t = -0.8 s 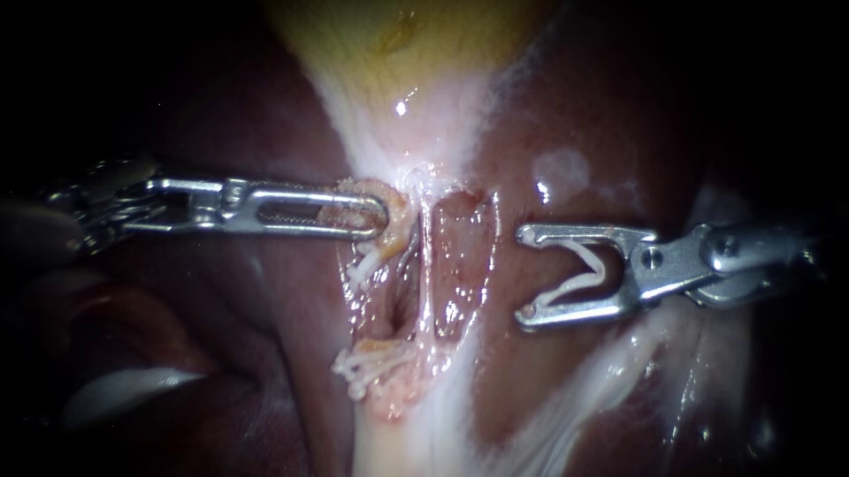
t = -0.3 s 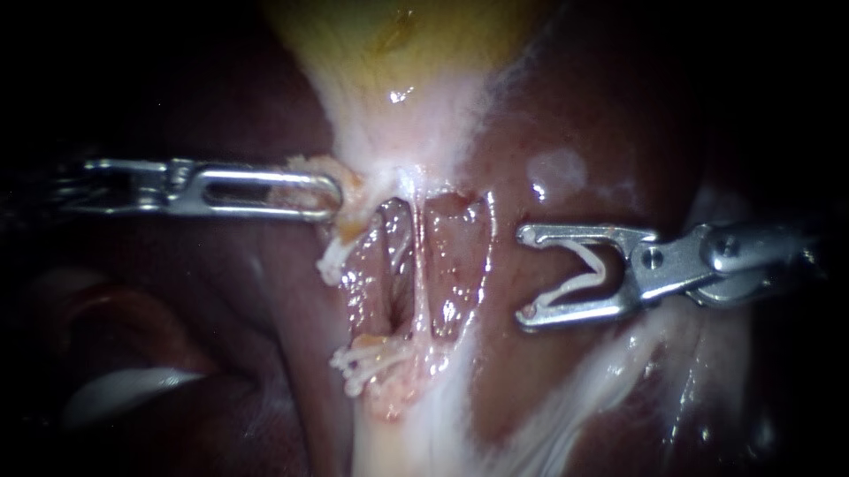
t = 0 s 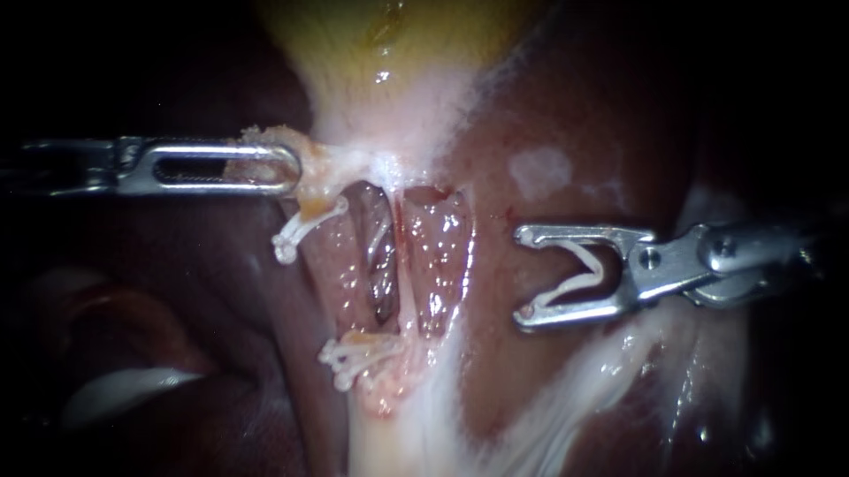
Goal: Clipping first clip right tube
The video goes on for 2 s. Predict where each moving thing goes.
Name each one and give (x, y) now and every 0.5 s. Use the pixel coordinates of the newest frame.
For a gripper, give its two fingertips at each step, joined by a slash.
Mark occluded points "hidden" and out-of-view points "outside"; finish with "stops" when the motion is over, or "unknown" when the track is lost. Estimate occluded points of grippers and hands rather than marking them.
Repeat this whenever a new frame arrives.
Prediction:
white surgical clip: (565, 276) (478, 279) (422, 297) (408, 338) (404, 352)
right gripper: (516, 235)/(515, 319) (440, 244)/(430, 320) (384, 268)/(377, 338) (360, 316)/(367, 380) (354, 346)/(362, 380)

